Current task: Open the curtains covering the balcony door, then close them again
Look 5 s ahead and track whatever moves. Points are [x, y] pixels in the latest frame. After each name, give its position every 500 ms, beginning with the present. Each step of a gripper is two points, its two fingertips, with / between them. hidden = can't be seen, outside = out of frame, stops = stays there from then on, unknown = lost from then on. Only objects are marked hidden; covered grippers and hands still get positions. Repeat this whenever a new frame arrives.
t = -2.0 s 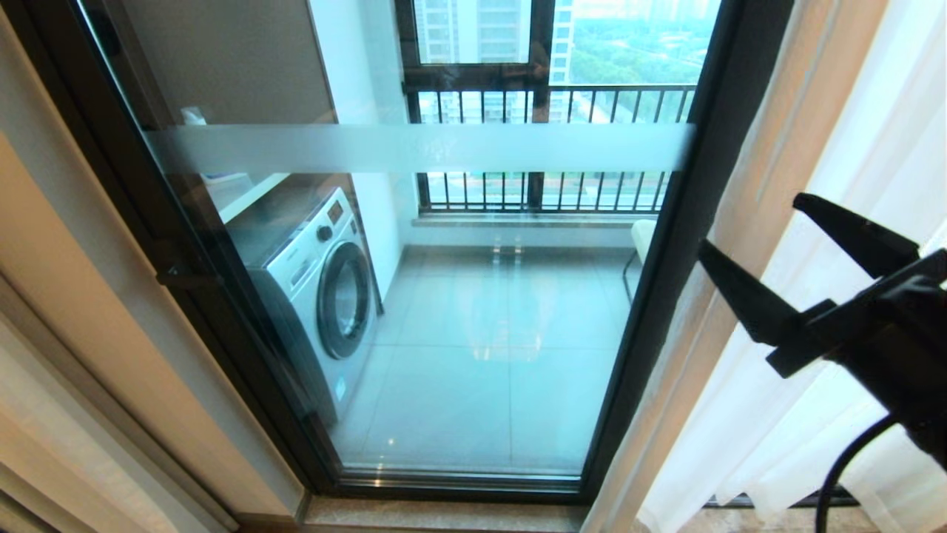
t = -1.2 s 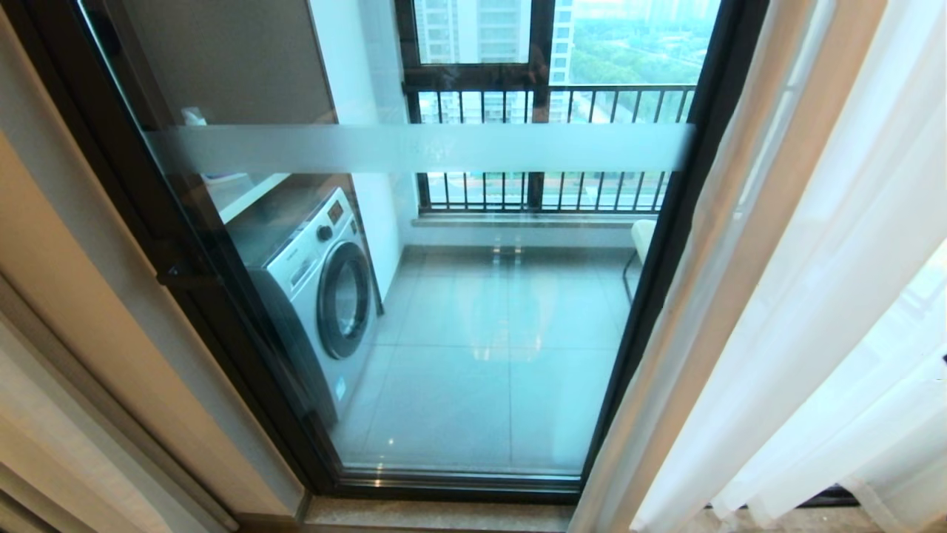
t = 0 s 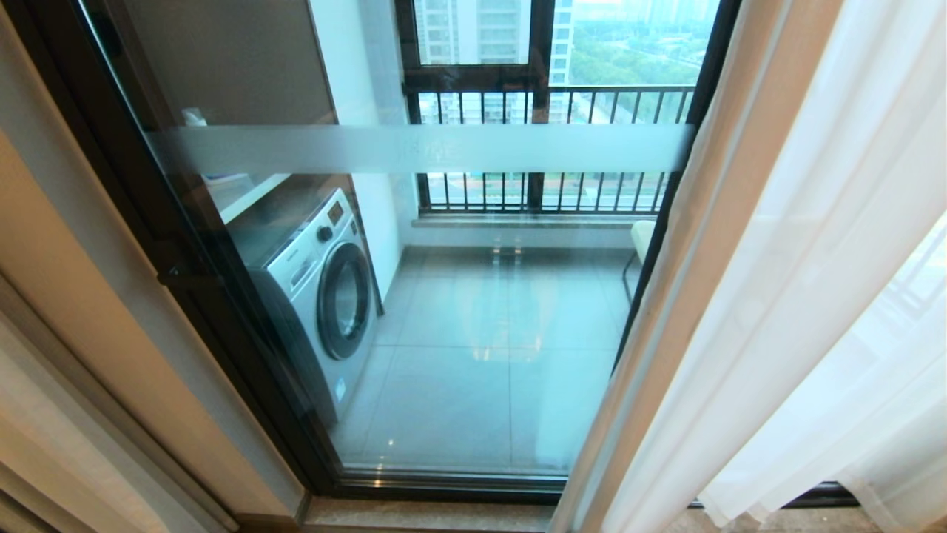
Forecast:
white sheer curtain: [784, 272] [788, 274] [793, 276] [796, 277] [793, 275] [792, 275] [804, 278] [830, 304] [847, 349] [852, 377] [852, 383]
white sheer curtain: [77, 452] [77, 452] [77, 452] [77, 452] [77, 452] [77, 452] [79, 446] [87, 426] [97, 400] [102, 385] [104, 382]

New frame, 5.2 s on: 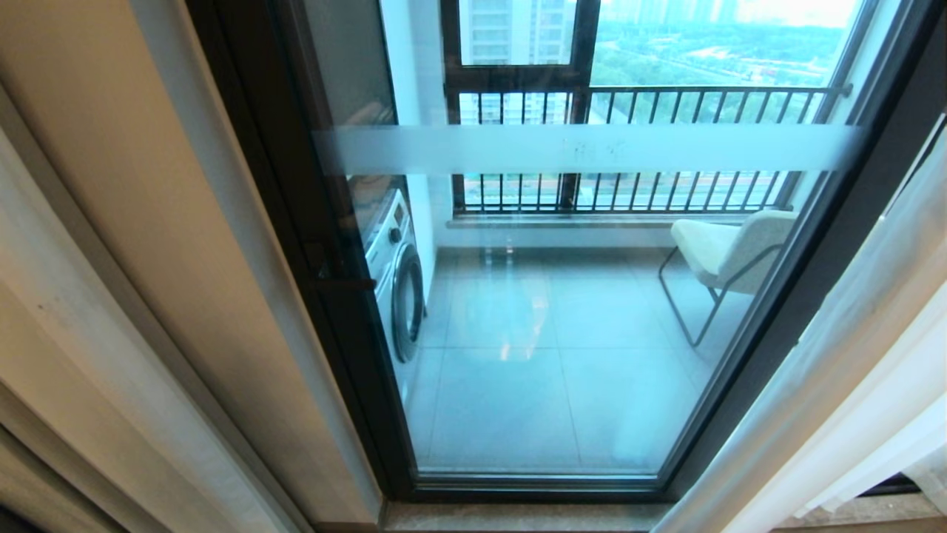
robot's left gripper: outside outside outside outside outside outside outside outside/[19, 204] outside/[4, 204] outside outside

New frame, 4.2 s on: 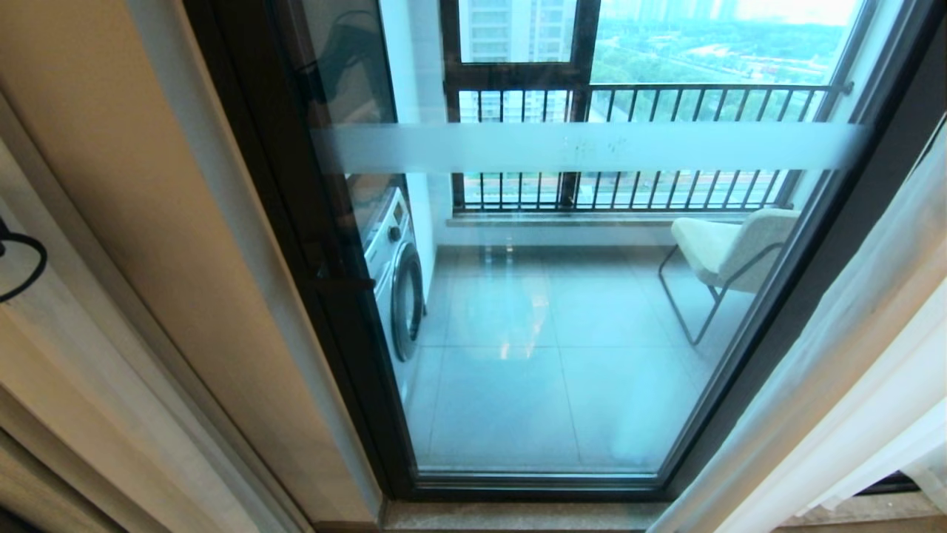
white sheer curtain: [104, 382] [103, 381] [102, 381] [101, 379] [96, 373] [93, 347] [101, 323] [118, 311] [127, 312] stops
robot's left gripper: outside/[1, 205] outside outside outside outside outside [32, 131]/[35, 130] [85, 130]/[88, 130] [116, 146]/[118, 146] [140, 155]/[143, 154] [152, 167]/[155, 166]

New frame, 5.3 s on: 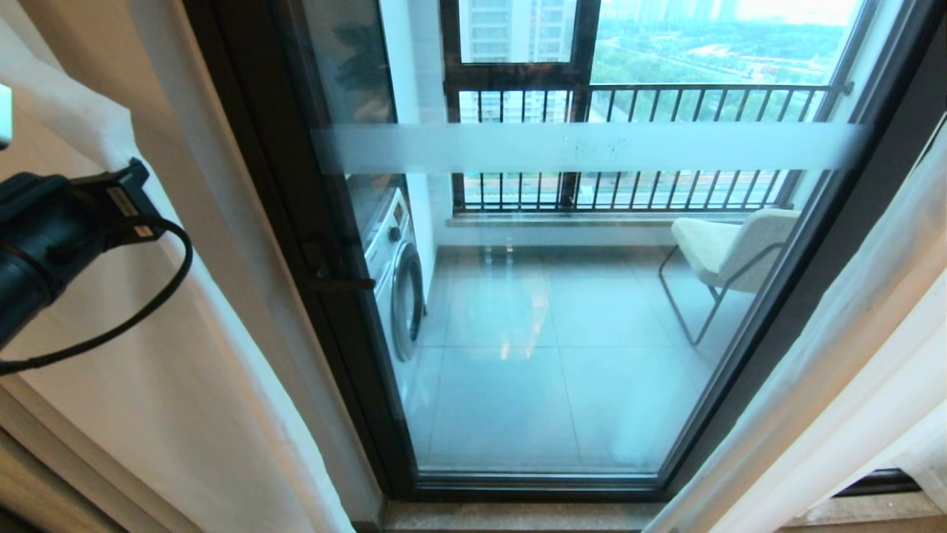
white sheer curtain: [849, 381] [849, 381] [849, 375] [844, 350] [827, 300] [797, 273] [761, 262] [722, 253] [682, 244] [649, 238] [631, 238]

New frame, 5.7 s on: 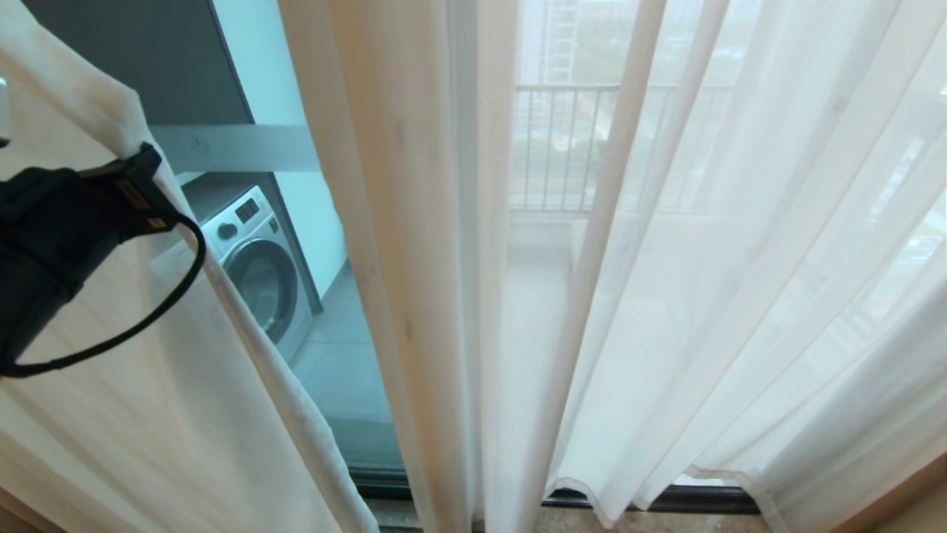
white sheer curtain: [607, 238] [607, 238] [607, 238] [607, 238] [608, 238] [611, 238] [617, 238] [624, 238] [630, 238] stops
white sheer curtain: [141, 303] [153, 299] [160, 293] [175, 281] [200, 270] [233, 261] [281, 256] [330, 255] [378, 255] [408, 256] [434, 258]
robot's left gripper: [164, 147]/[166, 147] [198, 136]/[201, 135] [202, 121]/[204, 121] [244, 101]/[246, 101] [312, 71]/[315, 71] [429, 38]/[432, 39] [569, 33]/[572, 33] [702, 53]/[706, 54] [834, 64]/[840, 65] outside outside

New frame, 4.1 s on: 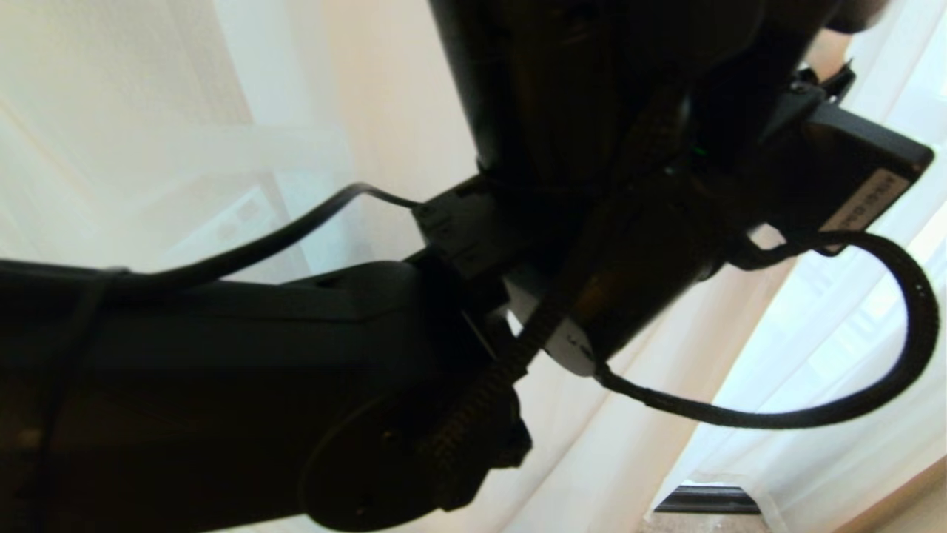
white sheer curtain: [385, 255] [411, 256] [438, 258] [461, 259] [459, 259] [436, 259] [409, 257] [371, 258] [299, 263] [232, 269] [183, 282]
robot's left gripper: [856, 69]/[861, 71] outside outside outside outside [857, 277]/[861, 280] [830, 254]/[834, 256] [772, 234]/[860, 290] [638, 240]/[752, 311] [505, 272]/[625, 332] [387, 321]/[508, 365]

